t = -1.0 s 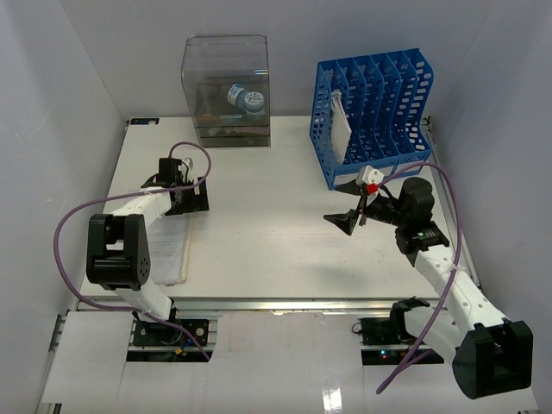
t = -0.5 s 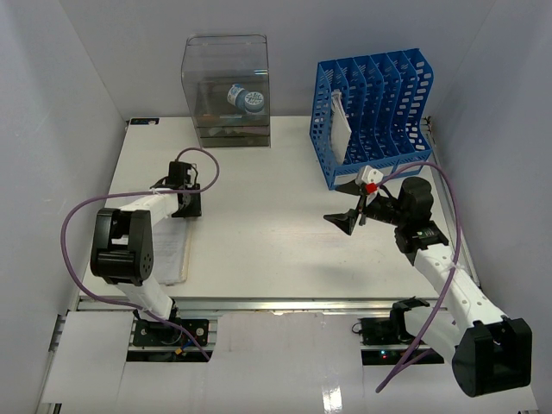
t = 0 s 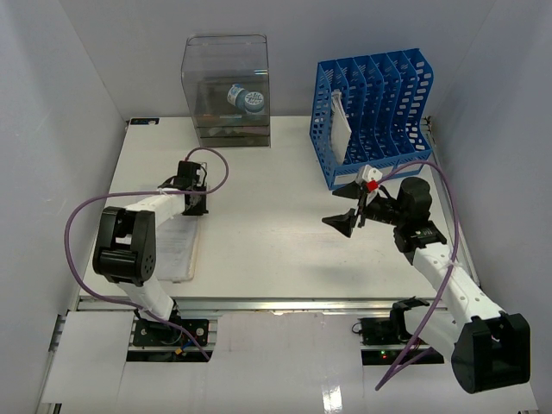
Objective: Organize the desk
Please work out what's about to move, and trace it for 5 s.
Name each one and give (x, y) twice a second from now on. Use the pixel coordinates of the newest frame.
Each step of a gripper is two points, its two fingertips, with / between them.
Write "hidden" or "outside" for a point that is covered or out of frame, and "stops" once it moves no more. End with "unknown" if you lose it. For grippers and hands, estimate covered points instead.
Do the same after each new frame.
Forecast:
translucent document pouch: (167, 234) (217, 218) (236, 224) (248, 226) (266, 218) (289, 168) (355, 66) (371, 52) (362, 64) (364, 67) (371, 67)
robot's left gripper: (200, 212)/(200, 212) (246, 200)/(246, 200) (264, 210)/(264, 210) (276, 211)/(276, 211) (280, 213)/(281, 214) (248, 187)/(267, 200) (224, 221)/(246, 233) stops
robot's right gripper: (322, 217)/(332, 192) (303, 207)/(316, 192) (270, 172)/(291, 171) (264, 190)/(288, 192) (275, 199)/(276, 199) (304, 153)/(305, 153) (379, 41)/(379, 41) (400, 30)/(401, 30) (377, 55)/(378, 55) (407, 28)/(408, 28) (400, 46)/(400, 46)

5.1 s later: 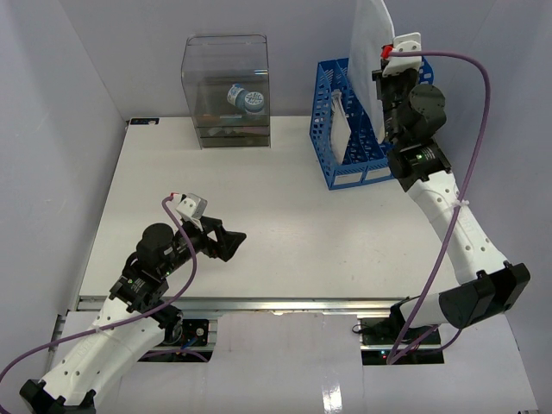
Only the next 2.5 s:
translucent document pouch: (373, 67) (358, 83) (348, 97) (349, 102) (349, 107) (349, 110)
robot's left gripper: (223, 221)/(246, 233) (224, 221)/(246, 234) (224, 221)/(246, 234) (224, 221)/(246, 234) (223, 221)/(245, 234) (216, 226)/(237, 242)
robot's right gripper: (392, 55)/(393, 55) (366, 77)/(366, 77) (354, 93)/(355, 93) (341, 106)/(372, 96) (344, 163)/(373, 142) (360, 219)/(388, 210)

